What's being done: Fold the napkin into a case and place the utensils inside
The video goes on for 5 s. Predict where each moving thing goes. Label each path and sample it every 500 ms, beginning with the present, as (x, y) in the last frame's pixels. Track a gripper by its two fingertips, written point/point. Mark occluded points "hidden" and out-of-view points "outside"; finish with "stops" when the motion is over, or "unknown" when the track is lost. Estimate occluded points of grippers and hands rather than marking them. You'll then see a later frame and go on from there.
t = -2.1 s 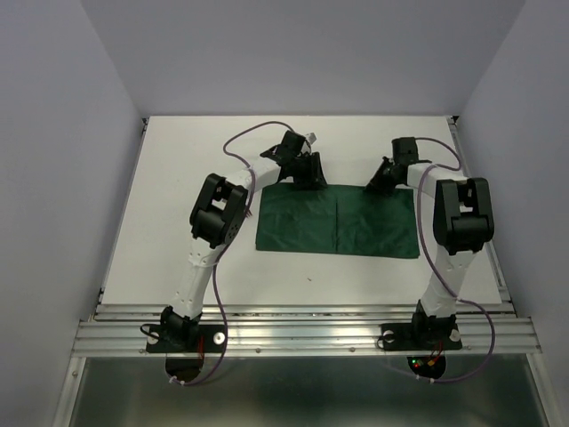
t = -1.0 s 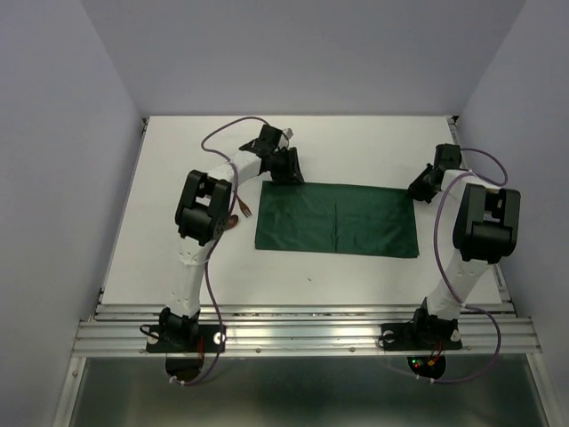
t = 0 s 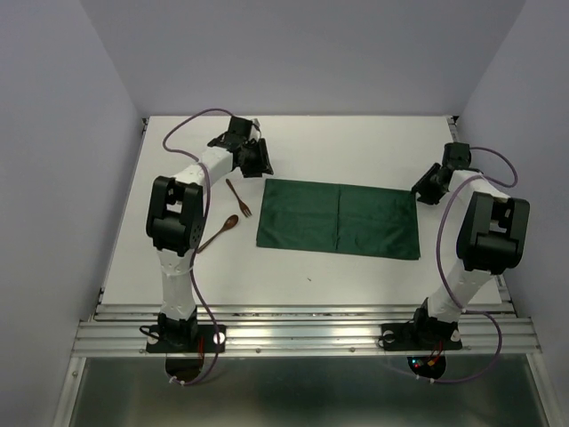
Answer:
dark green napkin: (338, 219) (338, 219) (338, 219) (338, 219) (337, 219) (338, 219) (341, 219) (346, 219) (340, 218) (328, 216) (321, 216)
robot's left gripper: (263, 175)/(273, 173) (328, 175)/(337, 175) (335, 190)/(344, 188) (336, 189)/(345, 188) (337, 189)/(345, 188) (337, 192)/(345, 191) (320, 185)/(329, 184) (276, 207)/(286, 206) (274, 217)/(284, 216) (279, 217)/(289, 216) (281, 217)/(290, 216)
robot's right gripper: (412, 193)/(418, 198) (413, 216)/(428, 228) (412, 222)/(427, 234) (412, 224)/(420, 231) (409, 225)/(417, 230) (415, 227)/(415, 227) (417, 228)/(417, 228) (426, 215)/(426, 215) (408, 200)/(408, 200) (349, 191)/(349, 191) (318, 196)/(318, 196)

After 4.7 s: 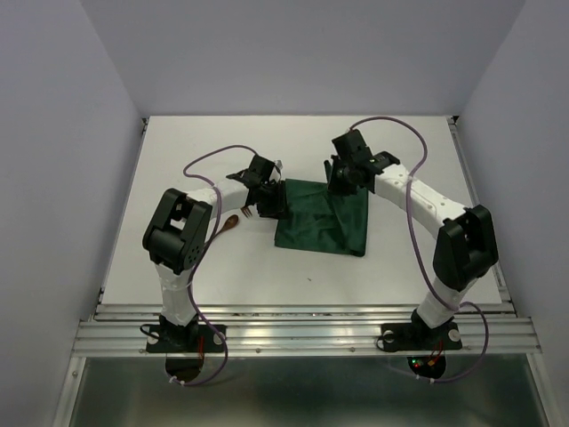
dark green napkin: (323, 216) (320, 216) (318, 216) (317, 216) (316, 216) (315, 216) (312, 216) stops
robot's left gripper: (280, 217)/(289, 216) (281, 218)/(290, 217) (281, 218)/(290, 217) (279, 221)/(288, 220) (265, 215)/(273, 213) (273, 222)/(280, 220) (277, 222)/(284, 220) (277, 222)/(284, 220) (263, 227)/(272, 225) (262, 207)/(271, 204) (261, 207)/(271, 205)
robot's right gripper: (330, 190)/(330, 190) (313, 197)/(313, 197) (300, 194)/(300, 194) (296, 197)/(296, 197) (297, 201)/(297, 201) (295, 201)/(295, 201) (288, 196)/(288, 196) (287, 199)/(287, 199) (298, 199)/(309, 202) (309, 219)/(314, 221) (291, 223)/(303, 226)

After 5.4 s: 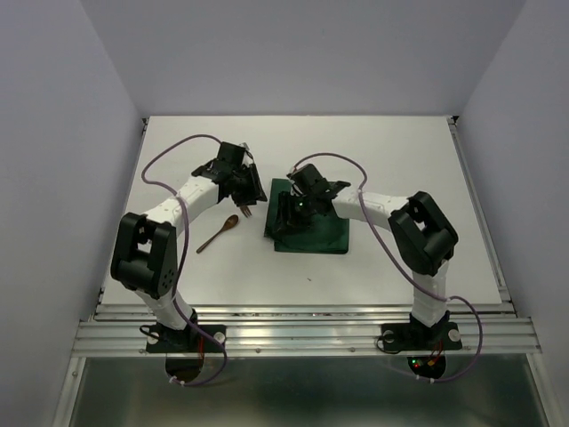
robot's left gripper: (256, 202)/(266, 199) (261, 198)/(270, 195) (257, 235)/(274, 231) (258, 239)/(270, 236) (268, 238)/(269, 237) (272, 234)/(272, 234) (276, 232)/(276, 232) (271, 252)/(286, 250) (272, 226)/(283, 225) (275, 225)/(281, 223) (278, 190)/(284, 189)
robot's right gripper: (273, 231)/(283, 232) (295, 222)/(302, 222) (339, 230)/(355, 235) (342, 243)/(356, 247) (342, 243)/(355, 248) (347, 244)/(348, 244) (347, 240)/(347, 240) (341, 239)/(356, 246) (345, 227)/(349, 229) (349, 247)/(349, 247) (337, 196)/(337, 196)

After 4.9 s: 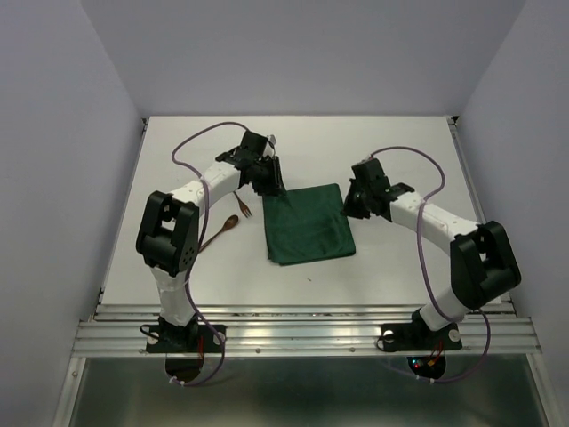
robot's left gripper: (279, 193)/(285, 192) (275, 198)/(281, 196) (272, 196)/(279, 194) (265, 188)/(273, 186) (246, 176)/(255, 174) (210, 176)/(219, 171) (212, 180)/(221, 176) (215, 180)/(224, 176) stops
robot's right gripper: (342, 211)/(342, 211) (335, 191)/(335, 191) (338, 185)/(338, 185) (346, 229)/(346, 229) (313, 224)/(318, 224) (265, 263)/(277, 255) (270, 258)/(277, 253) (271, 258)/(277, 254) (275, 256)/(275, 256) (278, 243)/(278, 243) (296, 211)/(296, 211)

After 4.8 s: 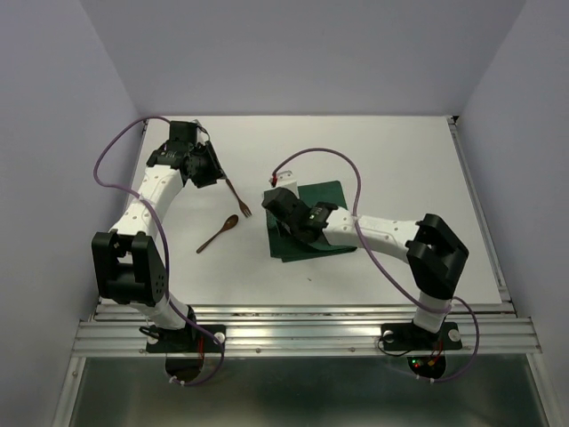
robot's left gripper: (217, 181)/(226, 176) (218, 181)/(227, 177) (219, 183)/(228, 179) (220, 184)/(229, 180) (221, 185)/(230, 181) (223, 186)/(232, 182) (233, 188)/(242, 185) (275, 180)/(275, 180) (278, 193)/(278, 193) (278, 190)/(278, 190) (275, 187)/(275, 187)
robot's right gripper: (286, 220)/(286, 220) (312, 197)/(312, 197) (330, 184)/(330, 184) (335, 187)/(335, 187) (333, 185)/(333, 185) (333, 180)/(333, 180) (328, 180)/(338, 183) (342, 189)/(343, 190) (346, 228)/(346, 228) (346, 233)/(346, 233) (332, 223)/(332, 223)

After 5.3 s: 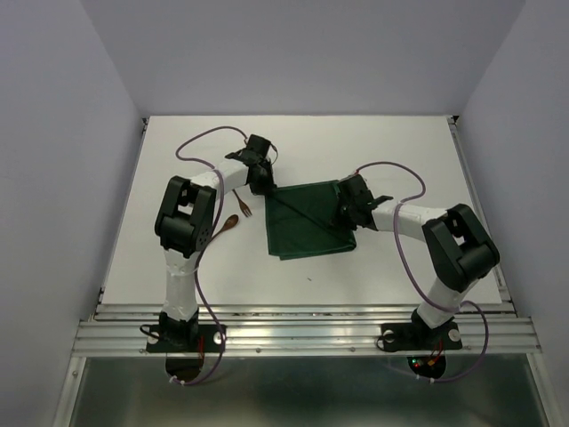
robot's left gripper: (273, 194)/(273, 194) (279, 187)/(279, 187) (295, 206)/(295, 206) (293, 204)/(293, 204) (296, 208)/(296, 208) (300, 212)/(300, 212) (297, 198)/(297, 198) (279, 193)/(279, 193) (279, 196)/(279, 196) (271, 192)/(271, 192) (271, 194)/(271, 194)
robot's right gripper: (331, 224)/(331, 224) (317, 202)/(317, 202) (307, 210)/(307, 210) (326, 213)/(326, 213) (337, 228)/(337, 228) (346, 239)/(346, 239) (347, 227)/(347, 227) (346, 231)/(346, 231) (346, 229)/(347, 229) (346, 225)/(347, 225) (345, 231)/(346, 231)

